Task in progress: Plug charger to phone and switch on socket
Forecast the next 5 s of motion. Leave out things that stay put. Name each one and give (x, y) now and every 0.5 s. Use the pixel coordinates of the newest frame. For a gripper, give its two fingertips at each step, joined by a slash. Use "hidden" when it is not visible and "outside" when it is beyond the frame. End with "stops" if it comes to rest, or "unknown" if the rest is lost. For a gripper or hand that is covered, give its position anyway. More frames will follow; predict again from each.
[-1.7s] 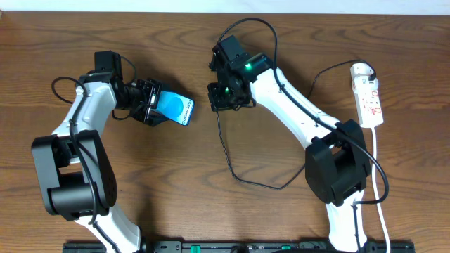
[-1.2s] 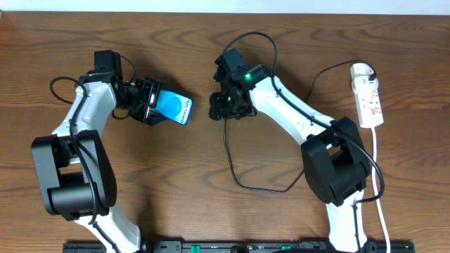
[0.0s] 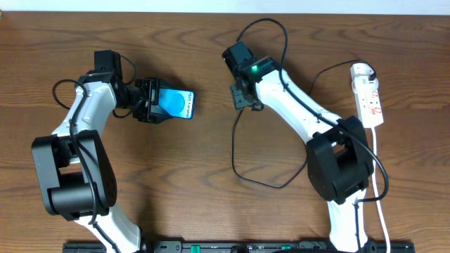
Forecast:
blue-screen smartphone: (172, 103) (172, 103) (174, 103) (176, 103) (180, 103) (183, 103) (182, 103) (182, 102) (199, 89) (205, 59) (210, 38)
robot's left gripper: (171, 113)/(173, 89) (171, 113)/(173, 88) (173, 113)/(174, 88) (174, 113)/(174, 88) (181, 114)/(181, 89) (185, 114)/(184, 89) (185, 114)/(185, 89) (185, 114)/(185, 89) (187, 103)/(188, 72) (192, 73)/(193, 45) (191, 60)/(193, 36)
robot's right gripper: (241, 100)/(261, 95) (220, 99)/(238, 97) (202, 93)/(217, 94) (198, 89)/(213, 91) (186, 98)/(198, 99) (187, 101)/(194, 102) (188, 101)/(192, 101) (189, 99)/(189, 99) (207, 83)/(207, 83) (213, 52)/(213, 52) (221, 31)/(221, 31)

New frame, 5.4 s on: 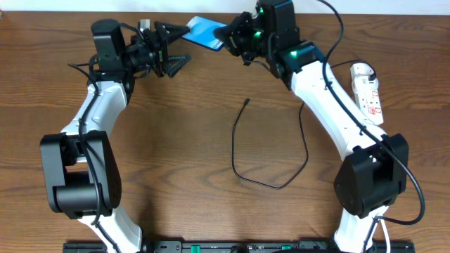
blue-screen smartphone: (205, 34) (190, 37) (190, 34) (189, 38) (187, 46) (185, 55) (183, 62) (181, 67) stops
robot's left gripper: (188, 50)/(189, 27) (187, 40)/(185, 23) (185, 28)/(183, 19) (184, 23)/(184, 22) (184, 25)/(183, 24) (179, 45)/(179, 44) (176, 48)/(176, 47) (175, 57)/(175, 56) stops
robot's right gripper: (214, 30)/(214, 30) (201, 34)/(201, 34) (200, 32)/(200, 32) (199, 31)/(201, 35) (200, 33)/(215, 45) (231, 58)/(249, 64) (235, 80)/(247, 84) (238, 94)/(246, 97) (240, 101)/(247, 104) (239, 105)/(245, 107) (240, 107)/(241, 107)

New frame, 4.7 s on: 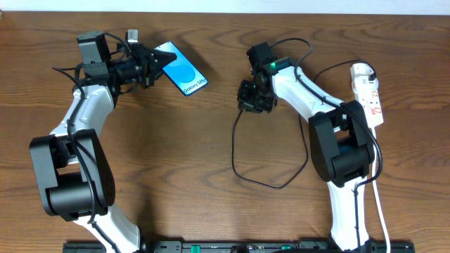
blue-screen smartphone: (181, 68) (181, 68) (180, 65) (179, 54) (178, 53) (178, 53) (178, 54) (182, 53) stops
black charging cable: (290, 130) (290, 129) (288, 125) (284, 124) (281, 124) (279, 123) stops
robot's left gripper: (174, 56)/(175, 56) (174, 56)/(175, 56) (176, 52)/(176, 51) (177, 39)/(177, 38) (169, 36)/(169, 35) (169, 36)/(169, 35) (173, 40)/(173, 39) (181, 40)/(180, 39) stops
robot's right gripper: (239, 107)/(244, 109) (237, 102)/(237, 102) (231, 88)/(231, 88) (224, 89)/(224, 89) (214, 94)/(214, 94) (207, 96)/(207, 96) (208, 93)/(208, 93) (208, 93)/(208, 93) (208, 95)/(208, 95) stops

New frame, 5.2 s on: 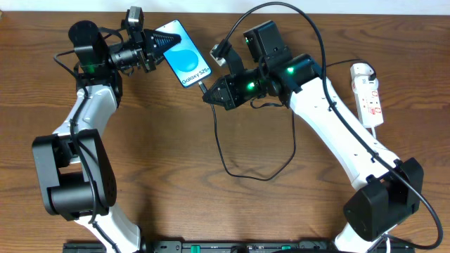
blue-screen smartphone: (183, 53) (183, 53) (184, 54) (184, 54) (186, 54) (189, 56) (192, 58) (193, 76) (196, 99) (201, 106) (204, 102)
black charging cable: (276, 122) (276, 122) (276, 122) (276, 122) (276, 123) (276, 124) (276, 125) (278, 132) (282, 142) (284, 146) (285, 145)
robot's left gripper: (181, 39)/(181, 39) (183, 39)/(183, 38) (184, 40)/(184, 39) (184, 40)/(184, 39) (187, 39)/(187, 38) (189, 39)/(189, 39) (198, 45)/(198, 44) (196, 59)/(196, 59) (192, 92)/(193, 91) (201, 94)/(201, 94) (207, 92)/(207, 92)
robot's right gripper: (206, 97)/(206, 97) (206, 96)/(206, 96) (206, 95)/(206, 95) (205, 94)/(205, 94) (204, 94)/(204, 94) (203, 94)/(204, 94) (206, 93)/(216, 91) (243, 72)/(254, 72) (259, 69)/(271, 70) (259, 73)/(271, 73) (258, 75)/(271, 75)

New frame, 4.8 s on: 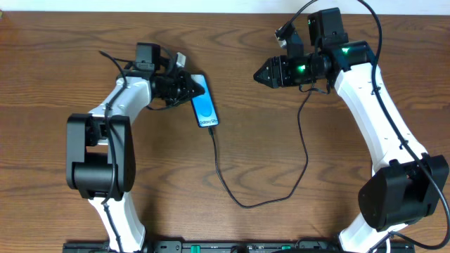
robot's left gripper: (203, 90)/(204, 89) (206, 95)/(207, 95) (200, 97)/(206, 93) (194, 100)/(204, 94) (188, 100)/(200, 93) (166, 84)/(179, 77) (135, 65)/(160, 53) stops
robot's right gripper: (258, 74)/(270, 74) (259, 76)/(272, 76) (256, 77)/(269, 77) (256, 77)/(269, 77) (256, 78)/(270, 77) (257, 78)/(270, 77) (257, 78)/(270, 77) (257, 78)/(271, 77) (264, 78)/(266, 78) (296, 71)/(296, 71) (358, 65)/(358, 65)

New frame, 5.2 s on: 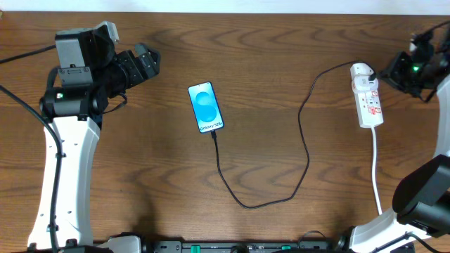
robot's right gripper: (385, 69)/(385, 69) (405, 75)/(405, 75) (394, 81)/(394, 81) (388, 87)/(388, 87) (390, 86)/(390, 86) (385, 88)/(385, 88) (384, 88)/(384, 88) (381, 89)/(381, 89) (378, 88)/(378, 88) stops

